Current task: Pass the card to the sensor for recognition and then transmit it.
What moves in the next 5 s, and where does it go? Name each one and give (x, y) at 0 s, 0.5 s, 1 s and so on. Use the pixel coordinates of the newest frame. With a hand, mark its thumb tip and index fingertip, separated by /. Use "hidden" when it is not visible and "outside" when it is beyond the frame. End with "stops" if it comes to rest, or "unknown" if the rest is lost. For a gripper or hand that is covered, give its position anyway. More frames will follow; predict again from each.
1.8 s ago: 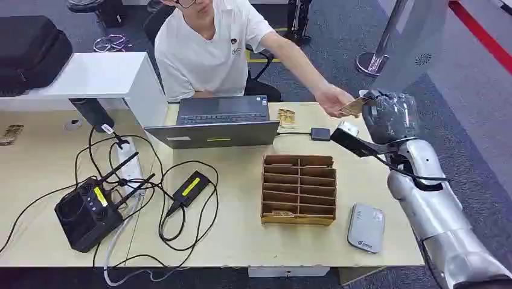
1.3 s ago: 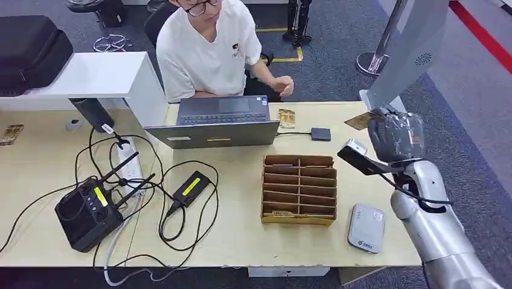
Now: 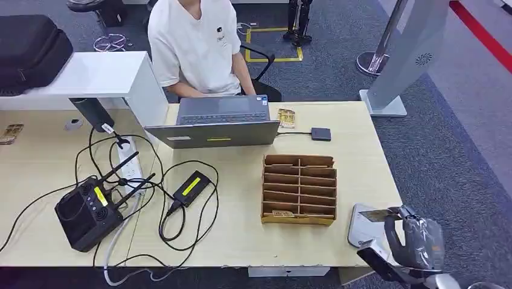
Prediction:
tan ID card: (377, 215) (372, 222) (371, 214) (375, 159) (376, 102) hidden hidden hidden hidden hidden hidden
right robot hand: (389, 218)/(390, 210) (383, 225)/(384, 217) (382, 218)/(384, 210) (389, 163)/(391, 155) (370, 103)/(370, 92) (314, 100)/(309, 77) (269, 98)/(261, 68) (294, 115)/(287, 76) (330, 135)/(329, 90) (353, 174)/(360, 132) (369, 228)/(381, 187)
human hand on the left: outside outside outside outside (278, 100)/(283, 102) (266, 104)/(272, 104) (259, 107)/(266, 108) (255, 74)/(259, 76) (252, 75)/(257, 76) (261, 93)/(268, 95) (271, 97)/(281, 100)

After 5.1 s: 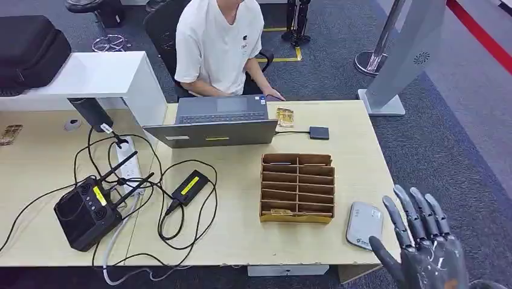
brown cardboard organizer: (298, 189) (298, 189) (298, 189) (298, 189) (298, 189) (298, 189) (298, 189) (298, 189) (298, 192) (299, 200) (299, 206)
right robot hand: (372, 239)/(386, 198) (344, 244)/(343, 199) (323, 241)/(319, 195) (316, 241)/(314, 195) (310, 237)/(309, 191) (309, 238)/(308, 192) (316, 236)/(317, 190) (316, 228)/(317, 196) (315, 221)/(317, 201) (319, 220)/(320, 204) (323, 214)/(323, 203)
human hand on the left: (273, 98)/(283, 101) (273, 98)/(283, 101) (264, 96)/(272, 99) (257, 92)/(264, 97) (257, 91)/(264, 97) outside outside outside outside outside outside

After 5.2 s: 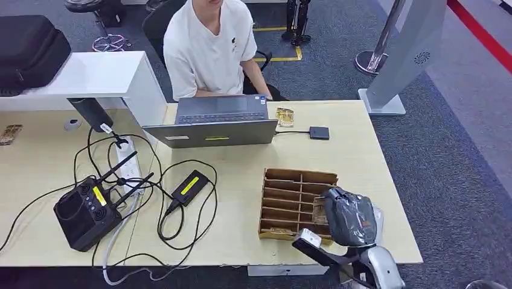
gold patterned card: (322, 210) (326, 176) (340, 99) (329, 68) (310, 93) (285, 112) (287, 117) stops
right robot hand: (325, 204)/(323, 196) (335, 166)/(332, 160) (354, 90)/(354, 81) (336, 64)/(335, 52) (337, 88)/(339, 62) (381, 114)/(396, 67) (442, 130)/(466, 84) outside outside outside outside
human hand on the left: outside (301, 85)/(298, 91) (309, 108)/(305, 123) (324, 67)/(325, 83) (308, 89)/(313, 100) (280, 106)/(290, 110) (277, 115)/(290, 121) (281, 117)/(289, 124) (279, 117)/(288, 124) stops

